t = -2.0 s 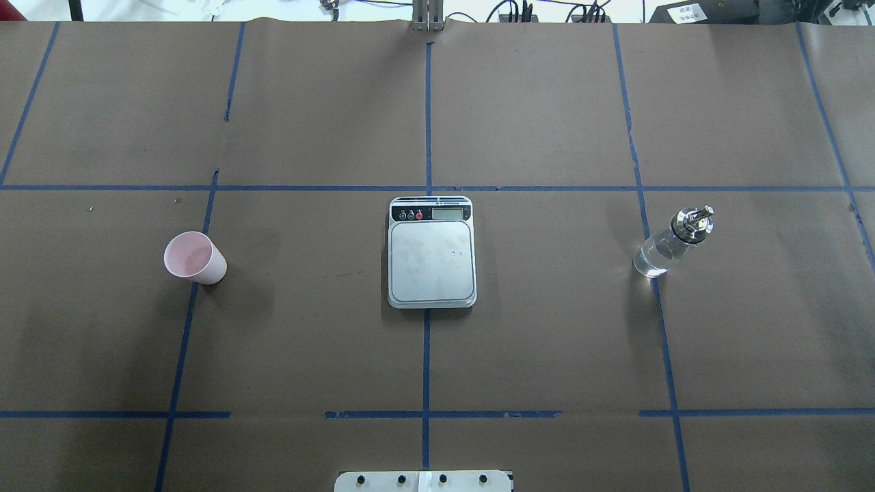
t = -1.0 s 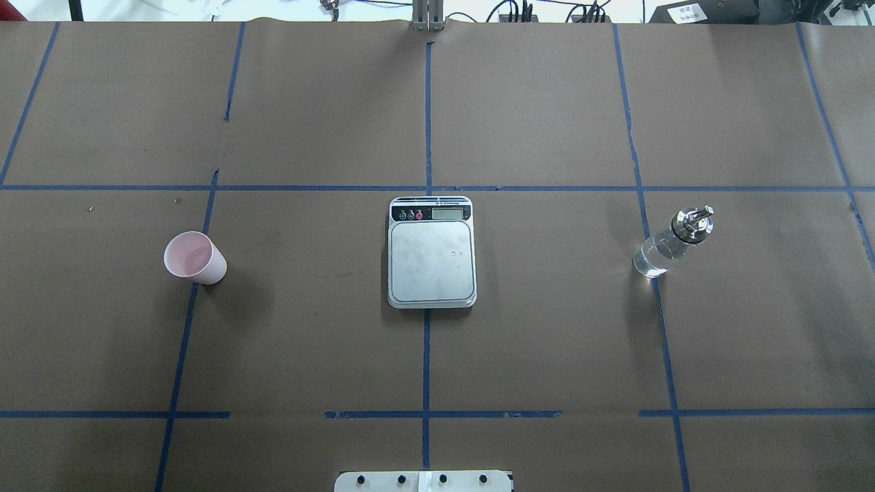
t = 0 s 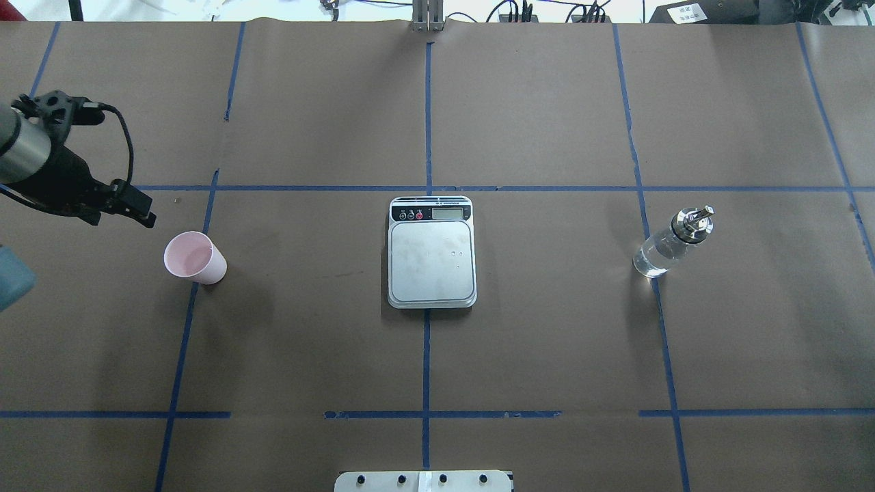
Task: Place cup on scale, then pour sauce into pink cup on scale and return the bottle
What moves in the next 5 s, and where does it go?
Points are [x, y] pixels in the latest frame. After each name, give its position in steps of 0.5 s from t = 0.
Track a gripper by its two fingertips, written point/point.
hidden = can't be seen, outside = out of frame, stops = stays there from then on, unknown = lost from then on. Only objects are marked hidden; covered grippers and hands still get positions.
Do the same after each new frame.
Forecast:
pink cup: [195, 258] [195, 258] [195, 258] [196, 257] [198, 254] [268, 238] [357, 249] [417, 255] [428, 251] [432, 246] [430, 244]
robot's left gripper: [104, 226]/[154, 228] [140, 249]/[187, 253] [150, 253]/[193, 257] [165, 259]/[193, 262] [182, 250]/[183, 250] [256, 213]/[257, 213] [366, 247]/[367, 247] [397, 263]/[399, 262] [405, 256]/[407, 256] stops
robot's right gripper: outside outside outside outside outside outside [850, 184]/outside [843, 187]/outside stops

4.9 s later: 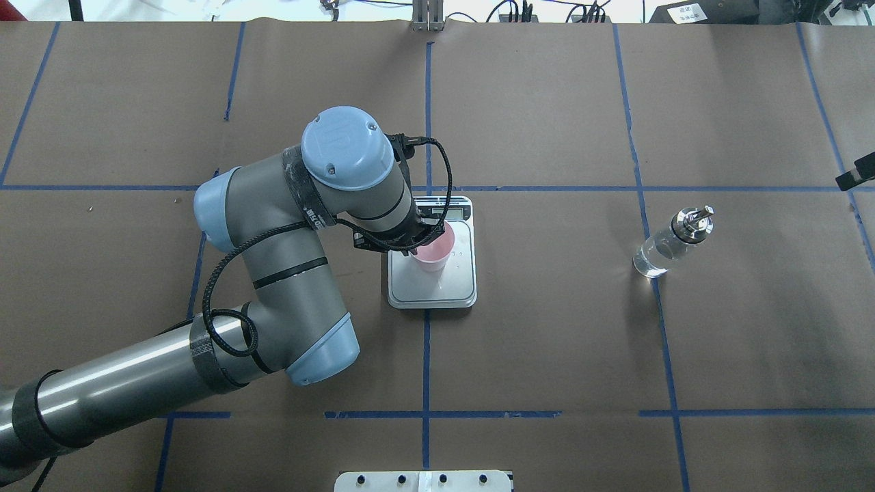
robot's left gripper: [409, 252]/[412, 252] [403, 244]/[421, 241] [390, 210]/[409, 206] [382, 199]/[403, 193] [373, 189]/[396, 184] [364, 180]/[387, 174] [346, 174]/[368, 168] [340, 176]/[362, 170] stops
robot's right gripper: [840, 186]/outside [824, 188]/[864, 179] [783, 212]/[823, 210] [722, 254]/[766, 257] [665, 282]/[714, 275] [650, 281]/[702, 278] [655, 274]/[707, 277] [664, 269]/[718, 271] [651, 271]/[705, 269] [650, 274]/[704, 271] [651, 266]/[705, 264]

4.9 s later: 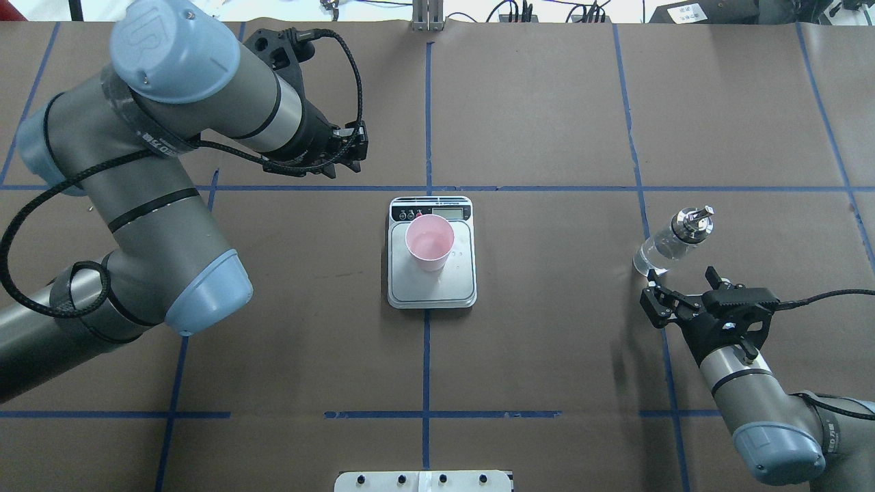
clear glass bottle with metal spout: [671, 243] [671, 243] [671, 243] [671, 243] [672, 243] [672, 237] [666, 226] [657, 216] [615, 214] [573, 212] [548, 211]
robot's left gripper: [334, 174]/[357, 168] [334, 173]/[357, 167] [334, 172]/[356, 166] [333, 172]/[356, 166] [331, 173]/[354, 167] [329, 174]/[352, 168] [330, 173]/[352, 167] [316, 174]/[338, 168] [263, 157]/[285, 153] [215, 143]/[238, 140] [183, 128]/[206, 126]
robot's right gripper: [652, 269]/[706, 267] [634, 254]/[687, 252] [637, 248]/[690, 246] [643, 239]/[697, 238] [641, 237]/[693, 237] [645, 237]/[689, 236] [641, 229]/[680, 226] [628, 213]/[669, 207] [579, 202]/[622, 193] [539, 215]/[579, 201] [536, 218]/[566, 194]

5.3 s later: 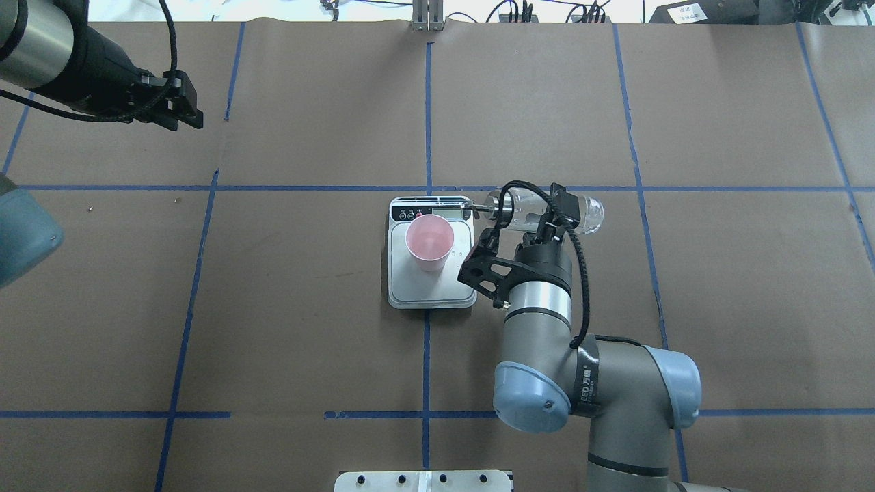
clear glass bottle with metal spout: [541, 212] [530, 206] [528, 203] [524, 199] [522, 195] [521, 191] [524, 185] [531, 178] [543, 187] [549, 197] [560, 203]
robot's right gripper: [537, 216]/[557, 188] [528, 212]/[541, 184] [530, 207]/[537, 180] [529, 201]/[528, 173] [529, 197]/[522, 169] [530, 191]/[520, 164] [531, 184]/[522, 155] [539, 180]/[532, 151] [545, 190]/[550, 161] [544, 200]/[564, 174] [554, 206]/[583, 184]

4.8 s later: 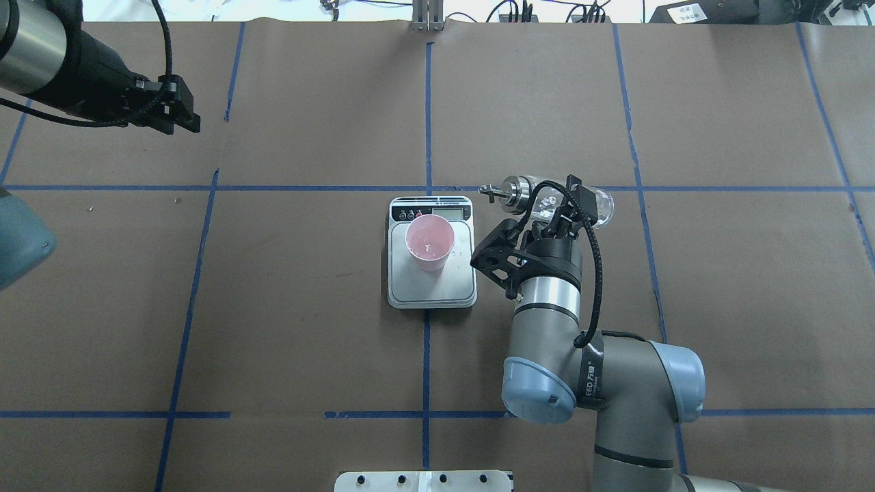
clear glass bottle with metal spout: [554, 201] [566, 204] [582, 210] [617, 219] [640, 221] [650, 225] [652, 230] [654, 235] stops
robot's right gripper: [547, 203]/[572, 179] [563, 208]/[594, 189] [577, 213]/[615, 200] [601, 218]/[642, 214] [620, 214]/[659, 217] [627, 221]/[665, 225] [631, 225]/[668, 229] [631, 227]/[670, 231] [625, 229]/[678, 236] [628, 237]/[681, 244] [641, 265]/[696, 269]

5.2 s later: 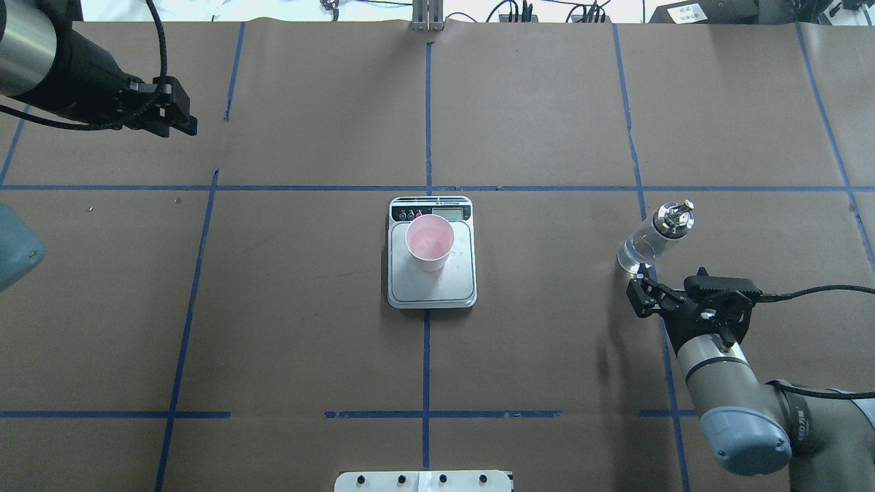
robot's left gripper: [171, 133]/[196, 131] [170, 133]/[196, 131] [166, 133]/[191, 131] [131, 120]/[155, 123] [33, 83]/[56, 91] outside outside outside outside outside outside
robot's right gripper: [652, 277]/[707, 280] [692, 296]/[746, 296] [720, 275]/[776, 272] [762, 224]/[819, 217] [810, 160]/[864, 149] outside outside outside outside outside outside

